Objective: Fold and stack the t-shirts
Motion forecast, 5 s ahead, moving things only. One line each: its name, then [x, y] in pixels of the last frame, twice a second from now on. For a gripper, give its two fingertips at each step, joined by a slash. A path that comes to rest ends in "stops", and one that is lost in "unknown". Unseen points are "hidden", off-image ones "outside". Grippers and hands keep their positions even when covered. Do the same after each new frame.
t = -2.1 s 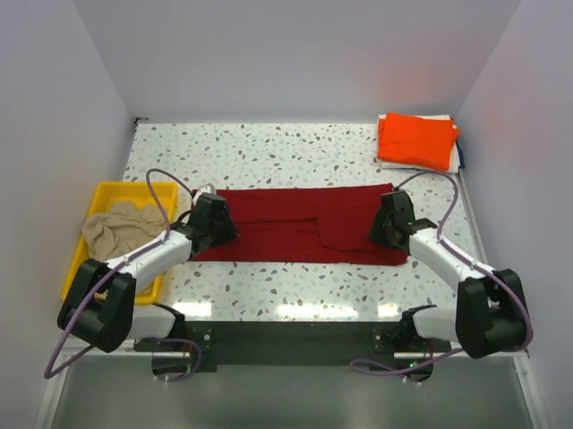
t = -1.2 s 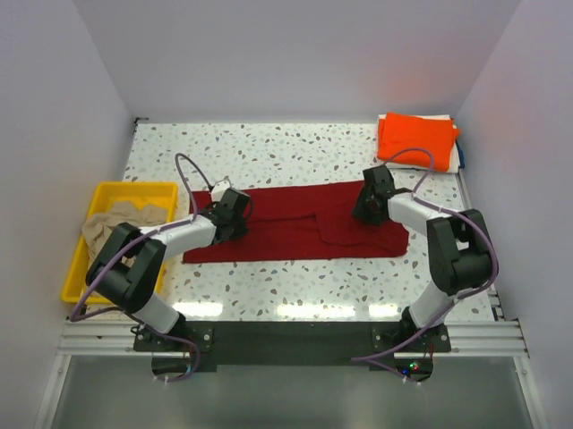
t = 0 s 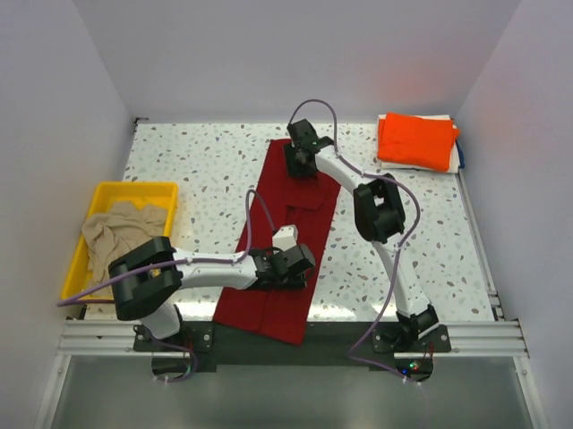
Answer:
dark red t-shirt: [280, 241] [288, 228] [288, 228] [288, 228] [289, 218] [291, 212] stops
robot's left gripper: [294, 280]/[304, 279] [309, 250]/[318, 248] [310, 239]/[318, 237] [281, 250]/[290, 248] [267, 246]/[277, 244] [259, 246]/[270, 243] [244, 264]/[257, 261] [238, 290]/[248, 288] [240, 291]/[248, 289] [244, 292]/[246, 292] [248, 296]/[248, 296]
robot's right gripper: [293, 175]/[307, 172] [285, 162]/[305, 158] [290, 152]/[313, 149] [309, 177]/[317, 177] [303, 170]/[312, 170] [294, 162]/[311, 164] [311, 204]/[327, 210] [334, 267]/[345, 271] [331, 299]/[342, 303] [325, 298]/[332, 302] [326, 299]/[326, 299]

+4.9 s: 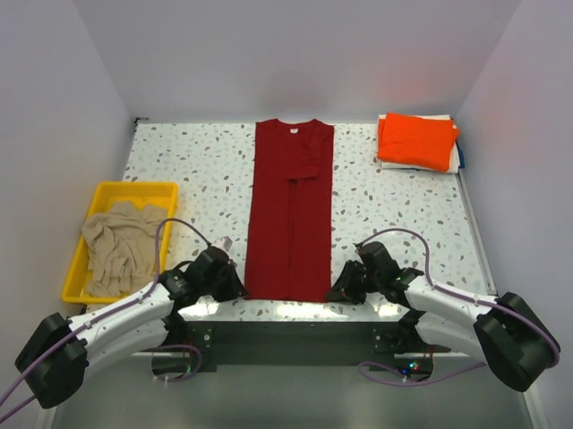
dark red t-shirt: [291, 211] [290, 219] [290, 213] [290, 195] [290, 187] [290, 183] [290, 181] stops
robot's left gripper: [247, 294]/[247, 294] [248, 304]/[248, 304] [257, 284]/[257, 284] [262, 228]/[262, 228] [262, 198]/[262, 198] [256, 187]/[256, 187] [254, 180]/[254, 180] [244, 172]/[249, 170] [279, 183]/[279, 183] [263, 179]/[263, 179] [259, 178]/[259, 178]
robot's right gripper: [325, 298]/[327, 299] [333, 305]/[333, 305] [326, 284]/[326, 284] [308, 233]/[308, 233] [313, 198]/[313, 198] [324, 188]/[324, 188] [322, 180]/[322, 180] [323, 162]/[331, 167] [293, 185]/[293, 185] [310, 174]/[310, 174] [312, 174]/[312, 174]

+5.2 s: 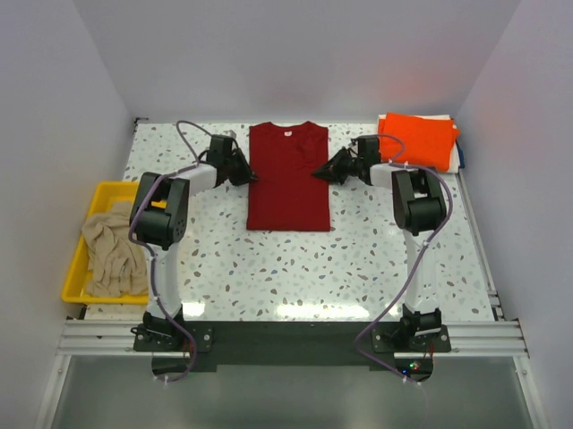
dark red t-shirt: [288, 177] [288, 177] [288, 177] [288, 177] [288, 178] [289, 179] [289, 179] [289, 179] [289, 179] [288, 187] [291, 219]
robot's left gripper: [257, 177]/[257, 177] [252, 173]/[252, 173] [252, 235]/[252, 235] [253, 221]/[253, 221] [257, 223]/[257, 223] [247, 218]/[248, 217] [237, 230]/[247, 225] [242, 229]/[251, 225] [248, 227]/[253, 224] [249, 234]/[249, 234] [243, 265]/[243, 265]
robot's right gripper: [314, 173]/[314, 174] [318, 177]/[320, 179] [317, 234]/[320, 236] [323, 225]/[325, 227] [320, 218]/[322, 220] [327, 223]/[330, 226] [332, 230]/[339, 235] [327, 229]/[334, 234] [325, 228]/[329, 231] [329, 235]/[329, 235] [339, 269]/[339, 269]

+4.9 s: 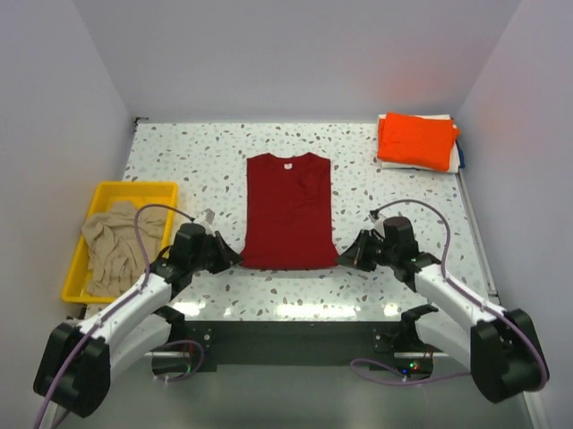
dark red t-shirt: [289, 213] [293, 220] [295, 215] [294, 204] [293, 192] [292, 185] stops
robot's left gripper: [242, 259]/[242, 259] [245, 278]/[245, 278] [255, 236]/[255, 236] [254, 191]/[254, 191] [259, 161]/[259, 161] [249, 153]/[257, 144] [266, 150]/[266, 150] [263, 163]/[263, 163] [257, 159]/[258, 158] [275, 152]/[277, 150] [303, 193]/[305, 192]
robot's right gripper: [337, 261]/[337, 261] [346, 283]/[346, 283] [341, 245]/[341, 245] [331, 196]/[331, 196] [330, 167]/[330, 167] [331, 151]/[340, 162] [312, 157]/[317, 161] [316, 160]/[319, 164] [323, 153]/[327, 160] [335, 157]/[348, 168] [333, 174]/[348, 184]

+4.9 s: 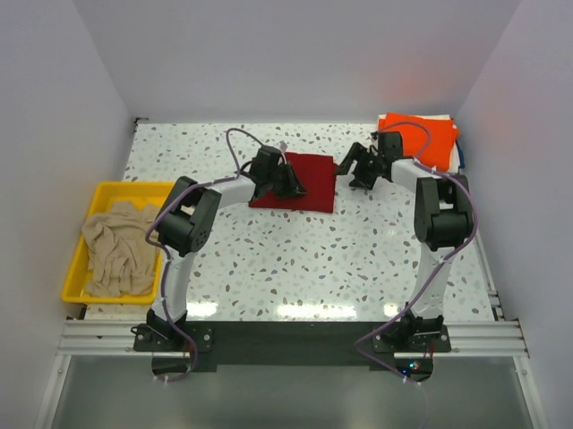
dark red t-shirt: [293, 181] [293, 181] [295, 180] [314, 169] [343, 152] [366, 138] [383, 133] [395, 129] [408, 125] [412, 131] [414, 139]
robot's left gripper: [303, 192]/[305, 191] [306, 192]/[307, 192] [302, 192]/[304, 191] [276, 173]/[279, 172] [252, 206]/[255, 206] [251, 212]/[254, 213] [251, 213]/[253, 214] [252, 214]/[255, 214] [252, 216]/[255, 216] [254, 219]/[256, 219] [255, 219]/[258, 220]
robot's right gripper: [334, 173]/[349, 184] [322, 179]/[335, 185] [326, 181]/[326, 181] [347, 162]/[347, 162] [371, 129]/[371, 129] [393, 111]/[393, 111] [405, 105]/[405, 105] [417, 92]/[417, 92] [430, 93]/[430, 93] [442, 100]/[442, 100] [431, 105]/[462, 103]

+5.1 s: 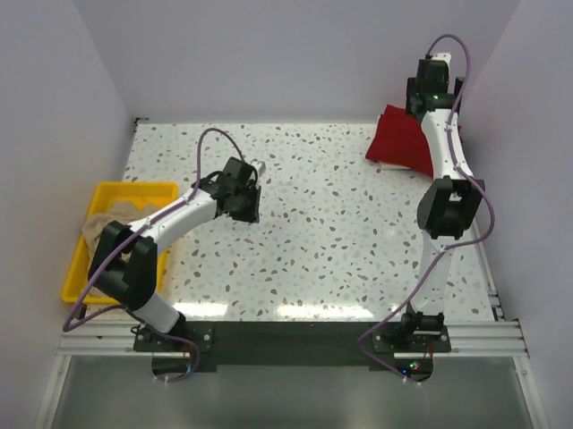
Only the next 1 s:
robot's right gripper: [422, 108]/[453, 109] [348, 152]/[380, 152] [325, 207]/[354, 206]

